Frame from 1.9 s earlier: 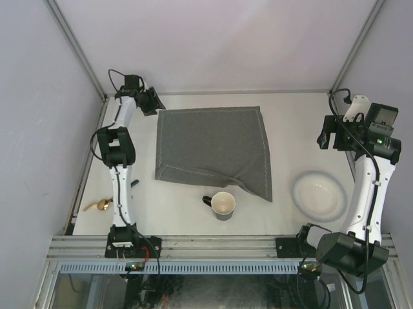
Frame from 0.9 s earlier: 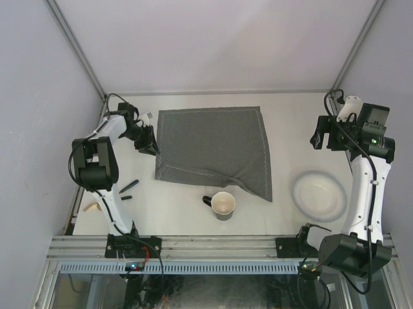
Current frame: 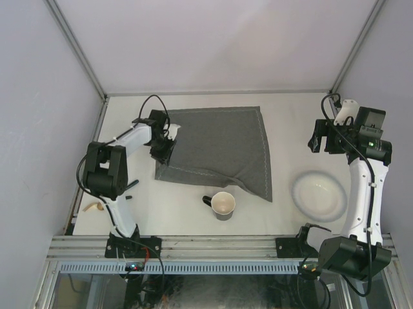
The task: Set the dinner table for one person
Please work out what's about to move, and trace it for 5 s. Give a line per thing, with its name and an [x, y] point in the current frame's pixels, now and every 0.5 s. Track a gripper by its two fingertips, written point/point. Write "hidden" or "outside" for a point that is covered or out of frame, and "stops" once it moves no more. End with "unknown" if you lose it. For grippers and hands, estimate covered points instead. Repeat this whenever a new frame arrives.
robot's left gripper: [165, 163]/[169, 165] [161, 159]/[167, 161] [166, 166]/[167, 166] [169, 167]/[169, 167] [175, 174]/[175, 174] [179, 201]/[179, 201] [179, 189]/[181, 193] [173, 157]/[178, 160] [159, 152]/[165, 154] [153, 140]/[159, 139] [153, 112]/[159, 111]
robot's right gripper: [309, 144]/[331, 143] [309, 144]/[330, 143] [309, 144]/[330, 143] [308, 143]/[329, 143] [307, 143]/[329, 143] [307, 143]/[329, 143] [308, 143]/[329, 143] [301, 143]/[322, 142] [274, 145]/[291, 140] [272, 145]/[289, 139] [282, 147]/[300, 143]

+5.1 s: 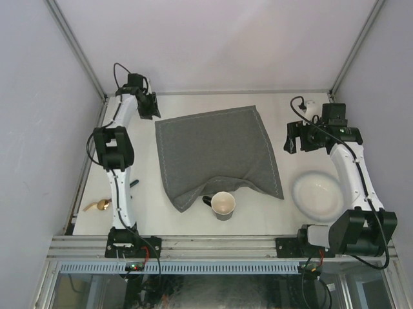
robot's left gripper: [153, 118]/[160, 116] [148, 122]/[158, 119] [154, 127]/[160, 124] [160, 126]/[160, 126] [153, 125]/[163, 121] [154, 126]/[163, 124] [161, 128]/[161, 128] [159, 120]/[159, 120] [152, 110]/[164, 108] [139, 115]/[153, 114] [126, 127]/[140, 126]
robot's right gripper: [285, 148]/[304, 144] [290, 151]/[309, 148] [292, 152]/[312, 149] [293, 152]/[312, 149] [293, 154]/[312, 151] [294, 154]/[313, 151] [295, 154]/[314, 151] [295, 154]/[314, 151] [295, 154]/[315, 152] [290, 155]/[309, 151] [287, 148]/[306, 144]

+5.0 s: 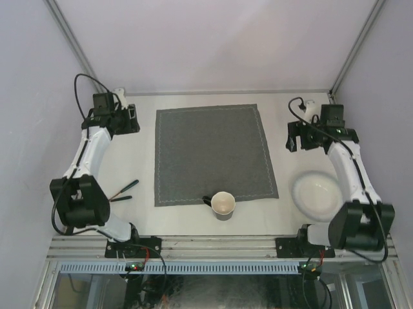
robot's left gripper: [125, 129]/[139, 127] [95, 130]/[113, 128] [95, 137]/[114, 135] [97, 141]/[115, 139] stops
robot's right gripper: [286, 146]/[304, 142] [266, 97]/[282, 94] [253, 111]/[267, 108] [250, 114]/[263, 110] [247, 120]/[260, 115] [255, 119]/[267, 116] [255, 118]/[266, 116] [252, 119]/[263, 116] [251, 120]/[262, 116] [250, 120]/[260, 117] [255, 120]/[257, 119]

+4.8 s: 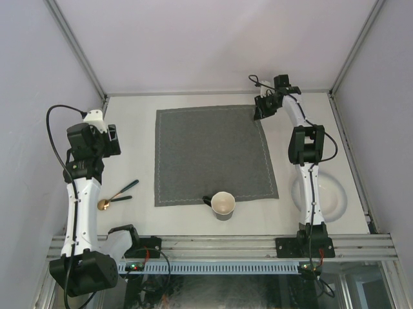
robot's right gripper: [254, 120]/[257, 119] [256, 120]/[256, 120] [259, 119]/[260, 118] [263, 118]/[263, 118] [263, 118]/[264, 118] [265, 119]/[265, 119] [266, 119]/[267, 119] [264, 119]/[272, 117] [269, 126]/[278, 123] [266, 162]/[274, 157] [266, 178]/[273, 173]

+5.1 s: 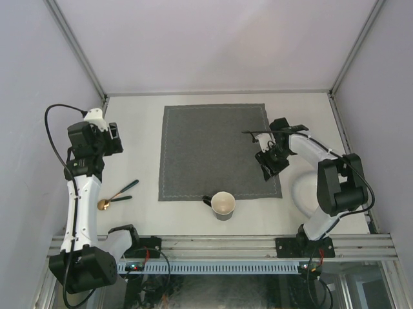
robot's left gripper: [102, 142]/[119, 140] [102, 142]/[119, 140] [102, 142]/[119, 140] [102, 142]/[119, 140] [104, 142]/[121, 140] [113, 145]/[128, 143] [123, 138]/[138, 138] [151, 101]/[163, 104] [156, 103]/[168, 109] [157, 107]/[167, 115] [162, 106]/[171, 115]
robot's right gripper: [266, 180]/[273, 175] [267, 189]/[274, 184] [269, 193]/[275, 188] [270, 195]/[277, 190] [261, 135]/[269, 130] [290, 145]/[300, 142] [323, 165]/[334, 165] [317, 165]/[329, 164] [315, 167]/[327, 166] stops

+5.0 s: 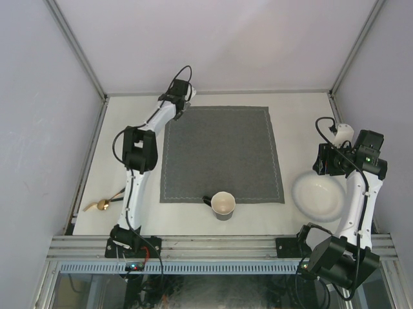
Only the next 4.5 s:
robot's left gripper: [162, 106]/[172, 115] [163, 106]/[172, 115] [161, 105]/[170, 115] [163, 110]/[173, 120] [159, 106]/[169, 118] [157, 103]/[166, 117] [161, 103]/[168, 117] [161, 103]/[167, 118] [161, 102]/[166, 118] [158, 103]/[164, 118]

